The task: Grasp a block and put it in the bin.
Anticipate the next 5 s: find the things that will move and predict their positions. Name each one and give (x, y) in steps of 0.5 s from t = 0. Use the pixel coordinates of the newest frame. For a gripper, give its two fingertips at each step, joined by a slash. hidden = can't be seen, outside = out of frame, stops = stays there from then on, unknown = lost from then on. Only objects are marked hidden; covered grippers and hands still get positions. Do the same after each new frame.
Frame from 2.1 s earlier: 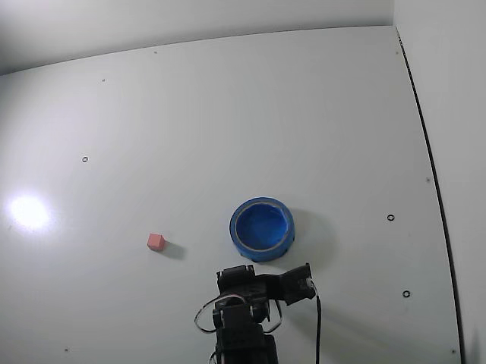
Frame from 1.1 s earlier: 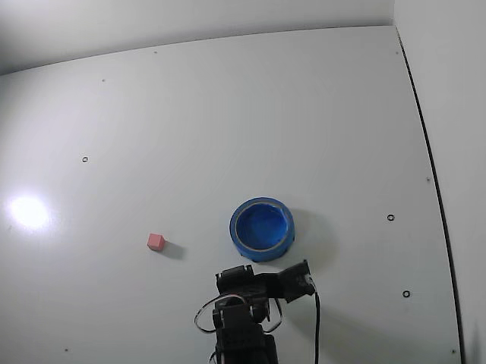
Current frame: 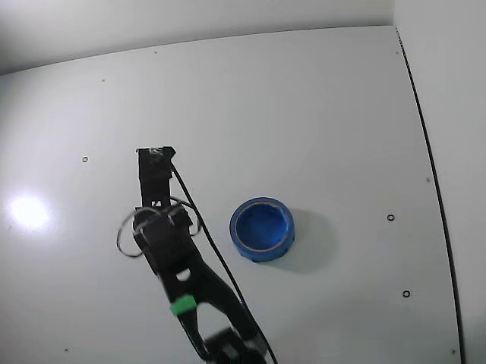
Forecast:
gripper: (165, 219)/(141, 213) (169, 225)/(147, 220) (165, 239)/(143, 234) (140, 232)/(118, 228) (147, 229)/(126, 224) (167, 228)/(146, 222) (170, 234)/(150, 228) (170, 234)/(161, 231) (170, 229)/(162, 225) (214, 195)/(209, 186) (269, 208)/(266, 199)

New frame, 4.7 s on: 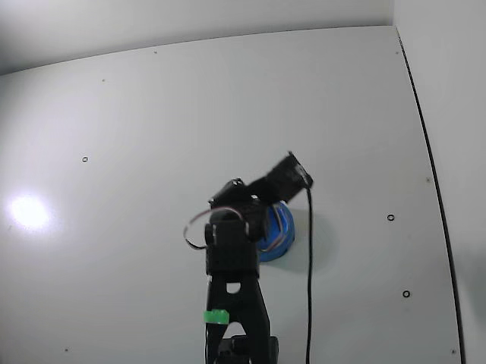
small pink block: hidden (263, 224) (252, 229) (266, 225) (276, 221) stops
gripper: (246, 192)/(242, 182) (268, 221)/(264, 213) (253, 225)/(249, 217) (253, 226)/(245, 209) (246, 201)/(246, 200) (243, 200)/(243, 200) (256, 205)/(256, 205) (257, 168)/(257, 168) (259, 195)/(259, 195) (273, 248)/(273, 248) (269, 272)/(269, 272)

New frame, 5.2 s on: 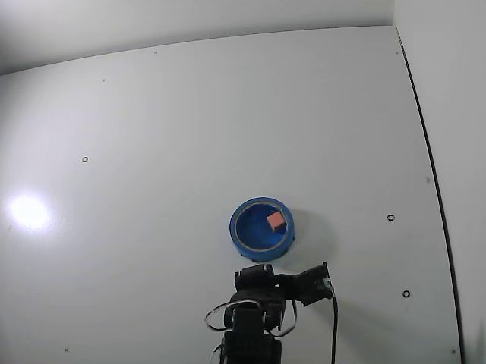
gripper: (267, 271)/(267, 271) (267, 271)/(267, 271) (267, 271)/(267, 271) (260, 271)/(260, 271) (254, 272)/(254, 272) stops

